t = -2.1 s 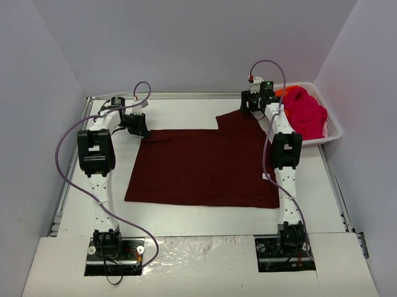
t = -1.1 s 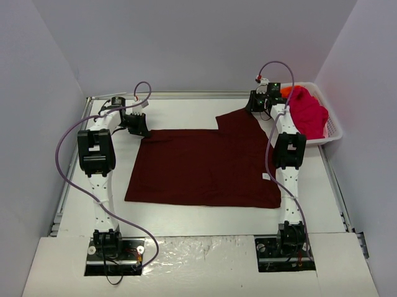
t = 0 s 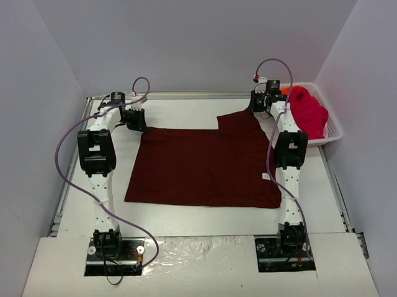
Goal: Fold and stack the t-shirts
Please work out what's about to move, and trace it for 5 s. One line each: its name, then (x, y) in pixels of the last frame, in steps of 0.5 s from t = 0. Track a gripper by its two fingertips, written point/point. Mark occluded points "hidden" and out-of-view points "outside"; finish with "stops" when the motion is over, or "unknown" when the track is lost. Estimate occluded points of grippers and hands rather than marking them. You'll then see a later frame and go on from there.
dark red t-shirt: (207, 165) (207, 163) (207, 164) (207, 168) (206, 174) (205, 177) stops
robot's left gripper: (148, 131)/(148, 131) (147, 128)/(147, 128) (146, 135)/(146, 135) (144, 143)/(144, 143) (142, 150)/(142, 150) (140, 155)/(140, 155) (140, 160)/(140, 160) (139, 170)/(144, 174) (137, 158)/(142, 162) (131, 161)/(138, 165) (132, 161)/(138, 165)
robot's right gripper: (248, 109)/(248, 109) (251, 100)/(251, 100) (255, 103)/(255, 103) (258, 114)/(258, 114) (263, 128)/(263, 128) (265, 141)/(265, 141) (266, 150)/(266, 150) (260, 175)/(266, 172) (243, 168)/(246, 166) (239, 167)/(242, 165) (239, 166)/(241, 165)

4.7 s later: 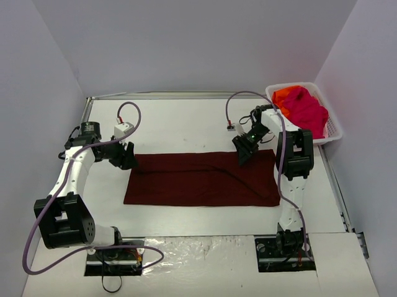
robot's left gripper: (132, 161)/(138, 165) (132, 162)/(138, 166) (132, 162)/(138, 166) (132, 161)/(138, 165) (131, 162)/(138, 166) (132, 163)/(138, 167) (131, 162)/(138, 166) (136, 161)/(142, 164) (137, 162)/(142, 163) (138, 162)/(141, 163) (137, 153)/(139, 154)
robot's right gripper: (239, 165)/(242, 163) (240, 166)/(240, 166) (240, 167)/(240, 167) (232, 183)/(232, 183) (226, 195)/(226, 195) (221, 202)/(221, 201) (216, 190)/(218, 185) (233, 183)/(236, 177) (235, 186)/(238, 180) (235, 187)/(238, 181) (235, 191)/(239, 185)

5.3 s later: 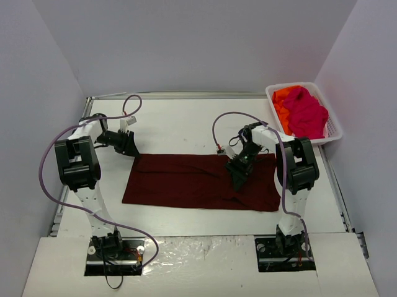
robot's left gripper: (138, 155)/(140, 156) (139, 160)/(141, 160) (140, 163)/(141, 164) (142, 164)/(142, 164) (139, 165)/(139, 165) (138, 176)/(138, 176) (134, 175)/(134, 175) (132, 176)/(134, 179) (118, 154)/(122, 156) (124, 154)/(127, 156) (116, 155)/(120, 156)
robot's right gripper: (235, 190)/(239, 185) (235, 190)/(239, 185) (234, 190)/(239, 185) (234, 191)/(239, 186) (234, 191)/(239, 186) (234, 191)/(239, 186) (234, 191)/(239, 186) (234, 191)/(239, 187) (244, 182)/(246, 181) (261, 188)/(261, 188) (256, 168)/(256, 168)

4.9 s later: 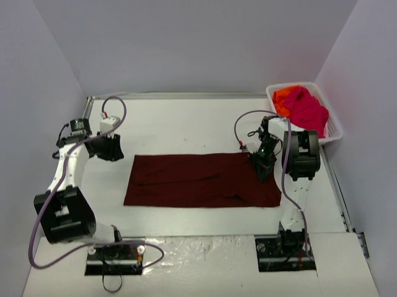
dark red t-shirt: (204, 181) (189, 165) (174, 168) (174, 168) (178, 163) (181, 165) (188, 169) (203, 158) (207, 150) (208, 145) (208, 145)
robot's left gripper: (119, 156)/(123, 157) (112, 154)/(116, 155) (111, 154)/(115, 155) (110, 156)/(114, 157) (109, 155)/(113, 155) (109, 155)/(113, 156) (109, 155)/(114, 156) (110, 155)/(115, 155) (116, 155)/(120, 157) (121, 156)/(126, 158) (135, 154)/(142, 159)
robot's right gripper: (260, 183)/(260, 183) (227, 129)/(227, 129) (199, 110)/(199, 110) (197, 109)/(197, 109) (175, 173)/(175, 173) (167, 189)/(167, 189) (185, 194)/(185, 194) (208, 179)/(208, 179) (214, 166)/(214, 166) (215, 164)/(216, 162) (235, 160)/(240, 151)

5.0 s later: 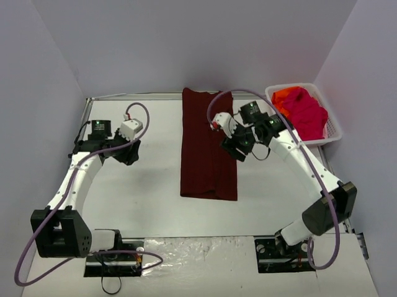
robot's left gripper: (132, 153)/(139, 158) (170, 177)/(172, 185) (178, 184)/(179, 192) (185, 192)/(186, 199) (186, 196)/(186, 196) (186, 195)/(186, 195) (185, 189)/(185, 192) (179, 188)/(180, 195) (183, 189)/(183, 194) (184, 193)/(184, 193) (183, 187)/(183, 187)
robot's right gripper: (232, 157)/(238, 147) (254, 171)/(261, 166) (254, 174)/(262, 170) (256, 174)/(264, 170) (256, 174)/(264, 170) (253, 162)/(262, 156) (252, 173)/(262, 163) (251, 174)/(260, 165) (251, 174)/(261, 165) (253, 171)/(263, 161) (246, 177)/(252, 165)

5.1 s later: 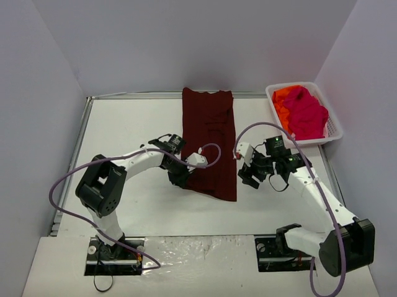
robot's left gripper: (183, 187)/(183, 187) (184, 189)/(184, 189) (183, 189)/(183, 189) (182, 189)/(182, 189) (182, 188)/(182, 188) (176, 200)/(176, 200) (175, 200)/(175, 200) (177, 184)/(177, 184) (176, 167)/(176, 167) (176, 156)/(176, 156) (178, 148)/(178, 148)
robot's right gripper: (243, 182)/(248, 170) (235, 201)/(236, 190) (231, 205)/(232, 194) (229, 196)/(229, 196) (230, 193)/(230, 193) (232, 197)/(232, 197) (233, 193)/(233, 193) (232, 174)/(232, 174) (230, 161)/(230, 161) (229, 148)/(229, 148) (229, 143)/(229, 143)

